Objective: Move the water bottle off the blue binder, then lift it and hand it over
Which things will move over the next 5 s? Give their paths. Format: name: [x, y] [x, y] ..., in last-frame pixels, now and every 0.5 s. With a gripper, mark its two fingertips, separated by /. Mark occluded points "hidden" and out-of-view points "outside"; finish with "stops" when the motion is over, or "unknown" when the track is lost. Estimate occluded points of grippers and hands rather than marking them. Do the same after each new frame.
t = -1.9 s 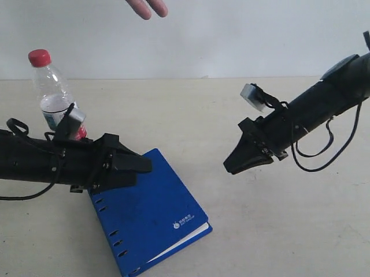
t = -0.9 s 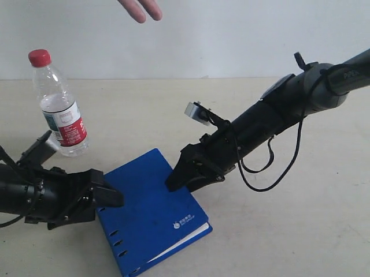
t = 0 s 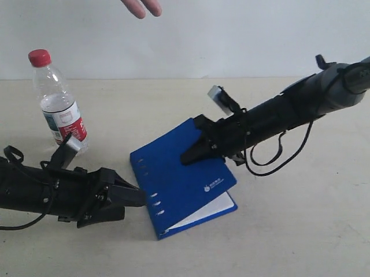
blue binder: [182, 179] [212, 178] [204, 164] [198, 163] [193, 165] [187, 158] [189, 173] [198, 180] [214, 163] [208, 163] [166, 155]
robot's left gripper: [127, 212]/[147, 198] [153, 186]/[167, 168] [159, 174]/[171, 158] [166, 150]/[176, 135] [177, 153]/[187, 145] [174, 120]/[182, 120] [169, 156]/[176, 159] [193, 163]/[208, 171] [184, 155]/[190, 158] [170, 161]/[176, 166] [146, 122]/[154, 129]
robot's right gripper: [182, 164]/[182, 164] [208, 163]/[209, 164] [206, 134]/[206, 134] [186, 150]/[186, 150] [195, 176]/[195, 176] [194, 173]/[209, 178] [209, 193]/[223, 191] [219, 197]/[226, 195] [240, 188]/[245, 187] [320, 143]/[325, 143] [369, 86]/[369, 86]

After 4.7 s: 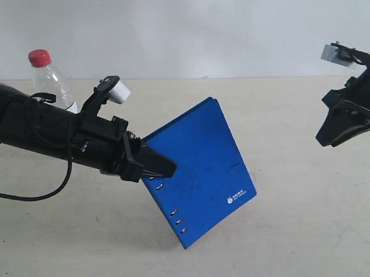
blue binder: [198, 172] [144, 144] [122, 119] [121, 97] [127, 73] [143, 46] [158, 20] [158, 21] [158, 23] [142, 19] [144, 23]
robot's left gripper: [170, 163]/[176, 168] [116, 98]/[125, 105] [41, 143]/[53, 147] [86, 112]/[97, 117] [91, 88]/[103, 93] [77, 85]/[108, 99] outside outside outside outside outside
robot's right gripper: [320, 143]/[329, 143] outside outside outside outside outside outside outside outside outside outside

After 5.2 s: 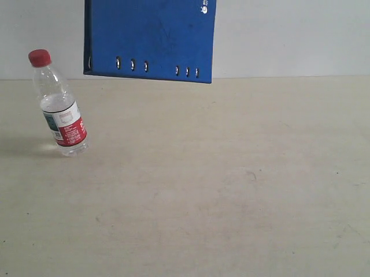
blue binder: [150, 27] [154, 30] [155, 28] [163, 26] [177, 33] [190, 40] [198, 40] [200, 35] [202, 38] [204, 44] [205, 43]

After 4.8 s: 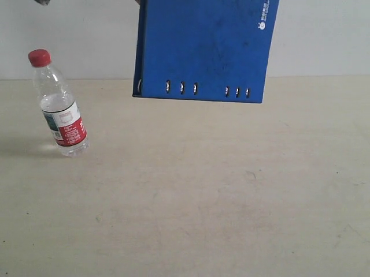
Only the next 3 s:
blue binder: [206, 45] [205, 42] [205, 44] [204, 49] [205, 52] [205, 53] [209, 53]

